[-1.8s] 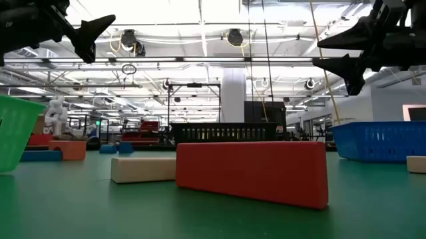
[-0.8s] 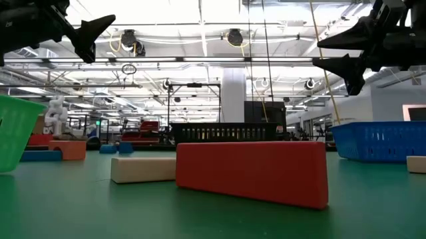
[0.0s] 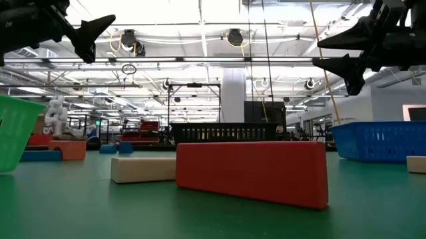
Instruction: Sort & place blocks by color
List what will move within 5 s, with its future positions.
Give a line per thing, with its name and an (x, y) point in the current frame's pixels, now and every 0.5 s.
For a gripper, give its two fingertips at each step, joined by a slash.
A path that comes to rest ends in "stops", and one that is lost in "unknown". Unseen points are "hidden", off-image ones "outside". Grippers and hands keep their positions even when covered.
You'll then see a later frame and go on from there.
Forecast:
robot's right gripper: (318, 56)/(315, 71) (318, 54)/(314, 68) (320, 32)/(317, 50) outside/(319, 17) outside (277, 24)/(286, 33) (308, 95)/(321, 98) (343, 127)/(357, 126) (351, 140)/(364, 137) (350, 154)/(366, 153) (349, 159)/(366, 159)

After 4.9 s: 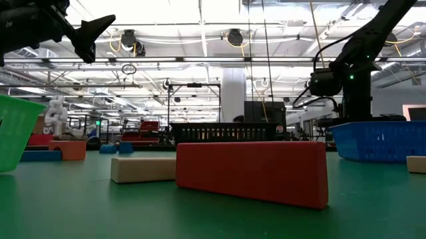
small orange block: hidden hidden hidden (314, 109) (340, 77) (415, 72) (404, 105) (392, 139) (387, 153) stops
robot's left gripper: (114, 15)/outside (114, 15)/outside (114, 15)/outside (114, 15)/outside (114, 15)/outside (114, 15)/outside (114, 15)/outside (114, 10)/outside (117, 18)/outside (120, 33)/(112, 4) (116, 8)/outside
robot's right gripper: (350, 159)/(367, 159) (347, 157)/(361, 157) (343, 154)/(352, 155) (294, 107)/(299, 115) (312, 51)/(314, 65) (409, 70)/(418, 83) outside (412, 117)/(425, 127) (366, 115)/(377, 125) (301, 83)/(308, 95) (273, 33)/(277, 52)

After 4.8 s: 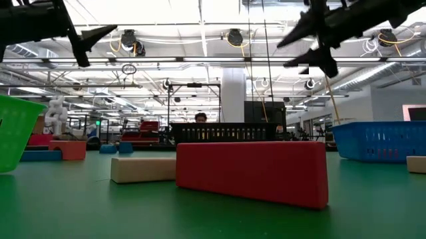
flat blue rectangular block: (39, 156) (39, 156) (39, 156) (39, 156) (39, 156) (39, 156) (39, 156) (39, 156) hidden (120, 64) (171, 65)
robot's left gripper: (117, 23)/outside outside outside (117, 39)/(115, 9) (50, 104)/(33, 90) (43, 132)/(34, 131) (30, 148)/(20, 154) (24, 158)/(20, 163) outside (99, 79)/(101, 71) (173, 74)/(178, 67)
robot's right gripper: (277, 47)/(283, 64) (271, 27)/(275, 45) (271, 29)/(275, 47) (270, 17)/(272, 34) (270, 17)/(272, 33) (270, 20)/(273, 36) (271, 21)/(273, 36) (271, 22)/(273, 37) (271, 23)/(273, 38) (264, 45)/(271, 63) (234, 44)/(238, 64)

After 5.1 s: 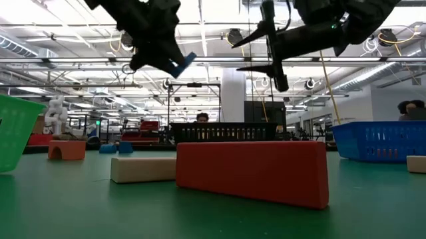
flat blue rectangular block: (184, 65) (198, 68) (198, 69) (197, 70) (196, 73) (200, 83) (218, 106) hidden hidden hidden hidden
robot's left gripper: (181, 74)/(186, 67) (196, 77)/(201, 70) (196, 77)/(201, 71) (197, 75)/(202, 69) (190, 82)/(196, 77) (189, 82)/(197, 74) (190, 81)/(198, 73) (188, 83)/(197, 72) (100, 110)/(101, 104) (86, 125)/(67, 126) (80, 150)/(60, 153)
robot's right gripper: (231, 50)/(236, 69) (212, 48)/(215, 69) (203, 51)/(208, 71) (200, 55)/(205, 74) (189, 65)/(195, 79) (196, 78)/(197, 81) (219, 105)/(221, 107) (218, 103)/(227, 111) (239, 51)/(245, 63) (272, 47)/(279, 62) (272, 45)/(281, 60)

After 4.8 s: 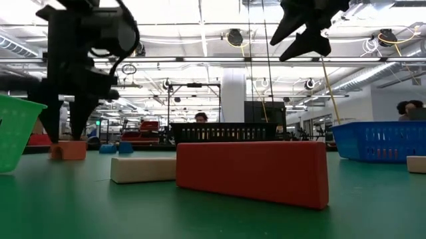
orange arch block: (68, 150) (78, 148) (117, 121) (187, 66) (197, 53) (198, 52) (200, 51) (214, 65) (272, 68) (349, 75) (383, 99)
robot's left gripper: (77, 142)/(56, 144) (80, 151)/(65, 154) (124, 131)/(122, 130) (197, 63)/(200, 58) (197, 58)/(200, 55) (198, 57)/(201, 54) (200, 54)/(203, 52) (200, 53)/(207, 46) (195, 59)/(204, 51) (195, 62)/(204, 54) (191, 66)/(200, 58)
robot's right gripper: (272, 46)/(280, 60) (272, 45)/(281, 60) (270, 45)/(281, 61) (228, 40)/(241, 61) (194, 31)/(204, 57) (195, 34)/(202, 53) (198, 40)/(202, 52) (207, 64)/(212, 74) (260, 56)/(267, 66) (354, 73)/(364, 79) (386, 104)/(397, 107)

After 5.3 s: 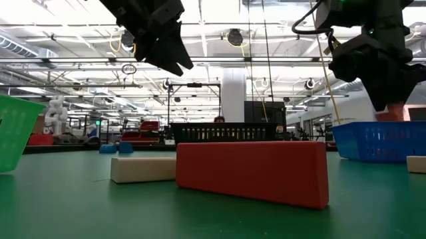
orange arch block: (391, 117) (391, 147) stops
robot's right gripper: (382, 112)/(396, 116) (372, 84)/(394, 98) outside outside outside outside outside outside outside outside outside

